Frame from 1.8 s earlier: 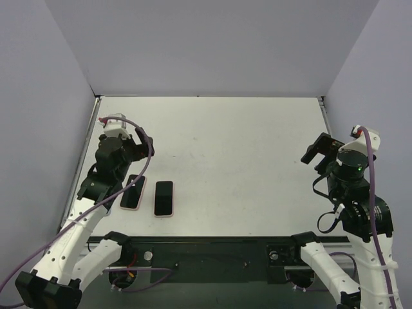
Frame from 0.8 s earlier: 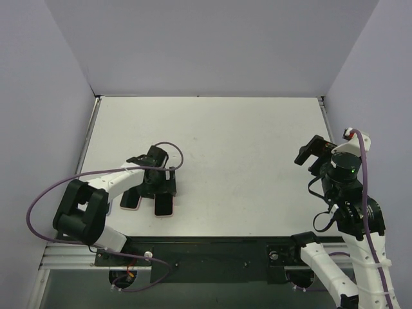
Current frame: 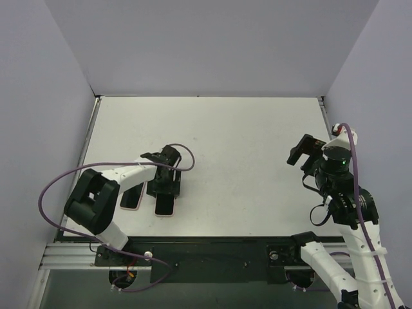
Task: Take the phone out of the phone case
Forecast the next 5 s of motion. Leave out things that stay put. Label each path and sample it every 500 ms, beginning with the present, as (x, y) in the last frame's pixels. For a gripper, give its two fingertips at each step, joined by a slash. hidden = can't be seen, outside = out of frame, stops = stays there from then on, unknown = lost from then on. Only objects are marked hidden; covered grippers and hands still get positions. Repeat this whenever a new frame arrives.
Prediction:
black smartphone: (165, 198) (186, 182) (205, 175) (207, 182) (209, 172) (210, 154) (215, 144) (217, 141) (218, 143) (218, 144) (216, 153)
pink phone case: (165, 198) (186, 182) (205, 176) (207, 183) (209, 173) (210, 155) (215, 144) (217, 142) (218, 143) (218, 144) (216, 153)
robot's left gripper: (157, 197)/(175, 198) (175, 174)/(192, 178) (201, 169)/(212, 183) (201, 173)/(210, 190) (197, 172)/(208, 189) (173, 139)/(190, 147) (189, 143)/(199, 145) (197, 144)/(199, 140) (208, 142)/(208, 140) (207, 137)/(207, 137) (210, 148)/(210, 148)
robot's right gripper: (291, 150)/(320, 159) (271, 153)/(295, 161) (233, 156)/(251, 163) (208, 172)/(222, 174) (205, 173)/(207, 173) (217, 146)/(218, 147) (227, 136)/(227, 138) (231, 133)/(231, 134) (231, 138)/(231, 138) (230, 141)/(231, 142) (224, 172)/(229, 169)

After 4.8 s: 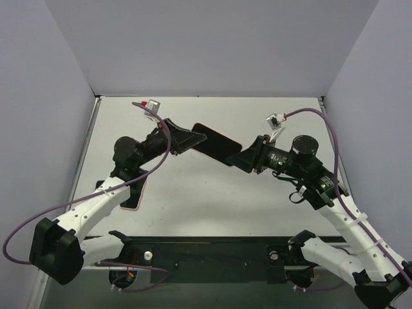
black smartphone: (216, 144) (215, 167) (213, 163) (212, 154) (211, 153) (210, 157) (207, 158) (204, 162) (200, 163) (201, 154) (202, 146)
pink phone case: (216, 144) (215, 167) (213, 163) (212, 154) (211, 153) (210, 157) (207, 158) (204, 162) (200, 163) (201, 154) (202, 146)
robot's left gripper: (206, 135)/(206, 136) (211, 155)/(211, 156) (209, 148)/(207, 148) (213, 138)/(212, 138) (213, 135)/(213, 135) (214, 141)/(214, 141) (212, 142)/(212, 142) (211, 147)/(210, 147) (210, 151)/(209, 151) (206, 138)/(205, 137) (198, 132)/(197, 131)
robot's right gripper: (227, 159)/(232, 158) (219, 179)/(220, 177) (215, 175)/(216, 174) (212, 165)/(213, 165) (221, 177)/(226, 171) (219, 181)/(220, 178) (217, 185)/(217, 183) (213, 191)/(212, 187) (210, 194)/(209, 189) (213, 184)/(227, 167) (204, 178)/(213, 167)

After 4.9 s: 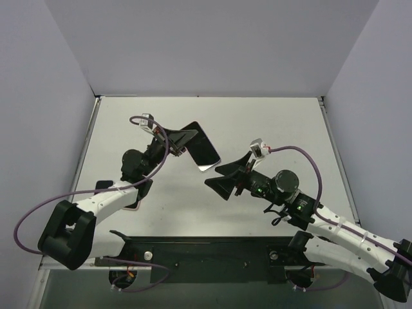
black smartphone: (201, 146) (206, 148) (207, 148) (207, 147) (207, 146) (215, 141) (212, 138) (206, 153) (206, 157) (205, 156) (203, 151)
pink phone case: (201, 146) (206, 148) (207, 148) (207, 147) (207, 146) (215, 141) (212, 138) (206, 153) (206, 157) (205, 156) (203, 151)
robot's left gripper: (198, 131)/(197, 130) (204, 133)/(203, 132) (204, 133)/(203, 132) (206, 133)/(204, 132) (206, 131)/(204, 129) (210, 132)/(209, 130) (211, 126)/(210, 125) (207, 137)/(206, 137) (207, 142)/(207, 142) (207, 140)/(207, 140) (207, 135)/(206, 135)
robot's right gripper: (205, 180)/(215, 168) (205, 172)/(209, 166) (204, 174)/(205, 171) (202, 175)/(204, 171) (203, 174)/(204, 168) (219, 166)/(221, 164) (210, 164)/(213, 159) (220, 193)/(229, 180) (215, 182)/(220, 173) (210, 185)/(211, 182) (211, 182)/(211, 178)

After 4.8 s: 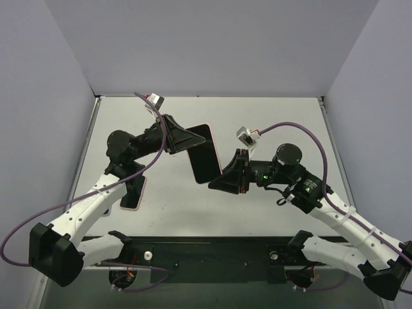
black smartphone: (203, 154) (201, 146) (200, 143) (198, 140) (202, 141) (202, 141) (206, 142) (212, 142) (218, 142) stops
pink phone case: (203, 154) (201, 146) (200, 143) (198, 140) (202, 141) (202, 141) (206, 142) (212, 142) (218, 142) stops
robot's left gripper: (206, 138)/(205, 138) (203, 130)/(201, 130) (198, 126)/(197, 125) (200, 122)/(198, 121) (202, 125)/(202, 124) (202, 126)/(202, 125) (204, 128)/(204, 127) (208, 134)/(208, 133) (201, 144)/(199, 144) (207, 151)/(206, 152) (207, 151)/(206, 152)
robot's right gripper: (209, 184)/(210, 181) (206, 177)/(206, 171) (202, 172)/(202, 167) (205, 163)/(209, 155) (225, 171)/(237, 166) (219, 158)/(222, 159) (209, 160)/(212, 161) (205, 158)/(206, 158) (217, 152)/(217, 152) stops

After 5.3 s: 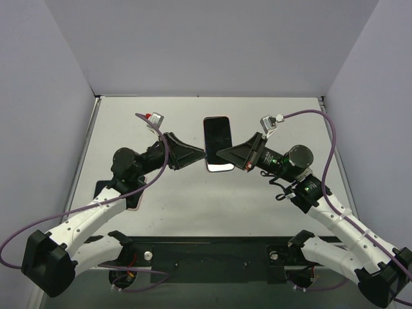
black smartphone: (218, 144) (221, 143) (221, 145) (233, 156) (272, 161) (280, 165) (281, 166) (277, 164) (273, 163) (265, 165) (265, 166)
pink phone case: (218, 144) (220, 143) (218, 141) (213, 145) (240, 190) (258, 203) (270, 214) stops
robot's left gripper: (207, 151)/(206, 152) (206, 152)/(206, 153) (211, 154)/(211, 154) (200, 153)/(200, 153) (232, 203)/(232, 203) (254, 211)/(254, 211) (255, 223)/(268, 217) (238, 217)/(249, 211) (203, 187)/(214, 183) (190, 184)/(201, 181) (189, 186)/(198, 184)
robot's right gripper: (217, 153)/(217, 153) (219, 152)/(219, 152) (219, 152)/(219, 152) (231, 166)/(232, 166) (269, 170)/(271, 170) (275, 172)/(278, 172) (277, 174)/(280, 174) (274, 173)/(277, 173) (269, 169)/(272, 170) (262, 170)/(264, 172) (265, 170)/(267, 172)

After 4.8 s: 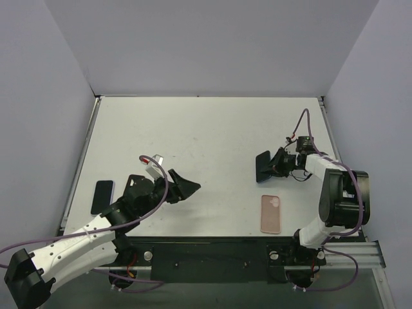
robot's left gripper: (190, 187)/(199, 185) (189, 186)/(198, 183) (188, 187)/(197, 184) (169, 176)/(180, 170) (158, 175)/(170, 167) (155, 172)/(167, 165) (147, 170)/(161, 162) (128, 182)/(144, 171) (120, 187)/(135, 176) (125, 187)/(141, 177) (134, 187)/(152, 182)
robot's right gripper: (262, 171)/(264, 173) (267, 172)/(270, 174) (269, 171)/(280, 177) (267, 167)/(285, 170) (253, 169)/(271, 167) (256, 173)/(273, 170) (261, 177)/(278, 174) (246, 172)/(264, 170) (235, 173)/(250, 170) (232, 171)/(247, 168) (232, 171)/(247, 168)

